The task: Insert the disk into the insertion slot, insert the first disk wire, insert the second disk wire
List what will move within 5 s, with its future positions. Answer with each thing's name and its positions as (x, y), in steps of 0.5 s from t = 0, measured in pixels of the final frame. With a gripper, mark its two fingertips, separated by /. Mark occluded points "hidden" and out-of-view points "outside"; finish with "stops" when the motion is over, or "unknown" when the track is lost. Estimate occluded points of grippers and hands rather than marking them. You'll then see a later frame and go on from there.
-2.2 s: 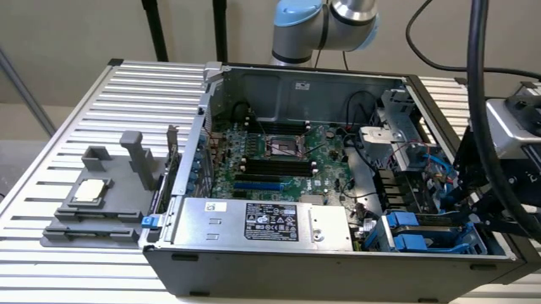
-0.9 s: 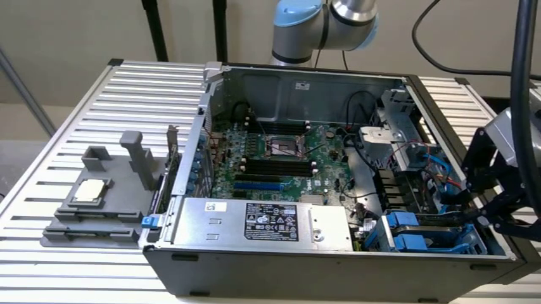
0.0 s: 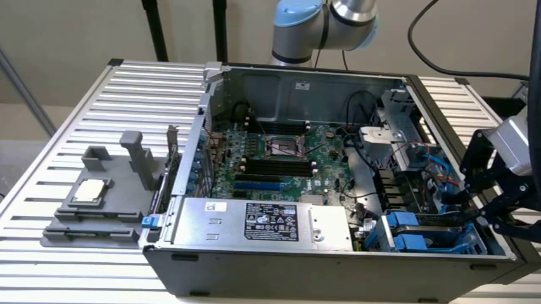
gripper: (457, 204)/(466, 221) (457, 202)/(466, 219) (458, 202)/(466, 217) (460, 204)/(465, 213) (460, 206)/(463, 211) (452, 205)/(455, 210) (439, 205)/(442, 210) (438, 205)/(440, 210) (440, 205)/(442, 210) (442, 207)/(444, 212) (444, 209)/(446, 214)

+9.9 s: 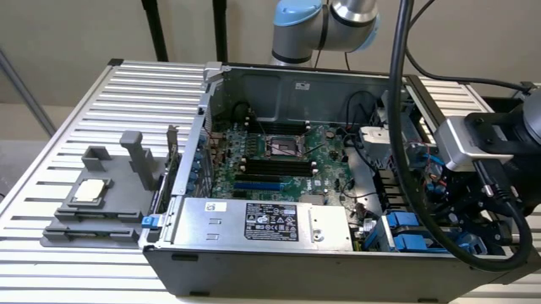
gripper: (442, 213)/(443, 218) (441, 213)/(443, 218) (442, 213)/(443, 218) (442, 214)/(444, 219) (442, 214)/(444, 219) (441, 215)/(443, 220) (440, 216)/(442, 221) (441, 210)/(445, 221) (450, 202)/(454, 213) (446, 201)/(450, 213) (431, 204)/(435, 216)

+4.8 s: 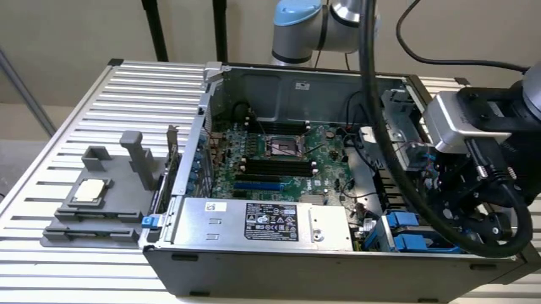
gripper: (437, 204)/(441, 215) (423, 204)/(427, 216) (422, 204)/(426, 216) (421, 204)/(425, 216) (421, 204)/(424, 216) (420, 203)/(424, 214) (420, 192)/(424, 203) (431, 184)/(435, 195) (443, 185)/(448, 197) stops

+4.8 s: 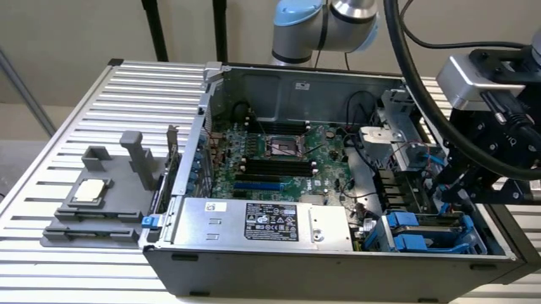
gripper: (445, 184)/(452, 200) (442, 181)/(449, 197) (444, 185)/(451, 201) (443, 186)/(451, 202) (443, 187)/(451, 202) (441, 186)/(449, 202) (440, 186)/(448, 201) (441, 189)/(446, 198) (438, 194)/(440, 199) (437, 198)/(439, 202) (439, 205)/(441, 210)

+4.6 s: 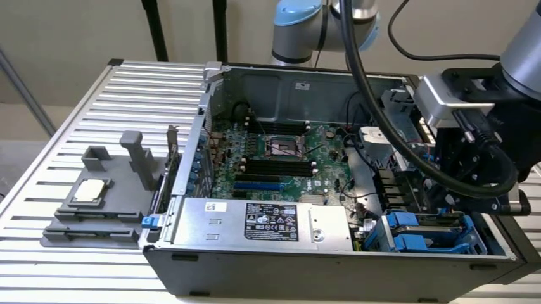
gripper: (438, 199)/(440, 204) (439, 207)/(441, 212) (435, 209)/(437, 214) (436, 210)/(438, 214) (435, 211)/(437, 216) stops

